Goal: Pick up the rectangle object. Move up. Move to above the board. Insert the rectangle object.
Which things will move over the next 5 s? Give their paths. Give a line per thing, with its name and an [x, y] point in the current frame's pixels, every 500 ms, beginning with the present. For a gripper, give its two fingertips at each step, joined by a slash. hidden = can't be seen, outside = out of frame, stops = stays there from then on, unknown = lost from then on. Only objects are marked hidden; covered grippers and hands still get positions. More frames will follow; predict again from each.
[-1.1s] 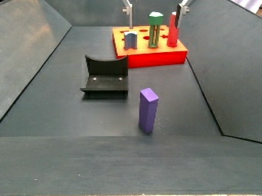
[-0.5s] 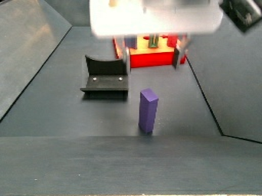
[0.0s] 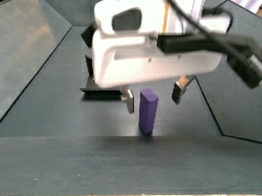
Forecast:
purple rectangular block: [148, 111] [149, 109] [150, 106] [152, 101] [158, 86] [173, 64] [188, 30] [189, 3] hidden hidden hidden
gripper: [134, 109]/[172, 101] [145, 108]/[162, 105] [145, 105]/[162, 102] [144, 103]/[161, 100] [147, 86]/[166, 83] [163, 61]/[184, 58] [179, 25]/[204, 22] outside outside outside outside

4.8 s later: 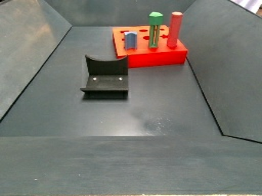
purple rectangular block: hidden hidden hidden hidden [137, 0] [131, 3] [125, 8] [123, 12] [124, 15] [125, 18] [123, 24]
gripper: outside outside outside outside outside outside [118, 2]/[121, 4] [120, 5]/[122, 8] [121, 7]/[122, 10] [121, 11]/[123, 14] [119, 17]/[121, 20]

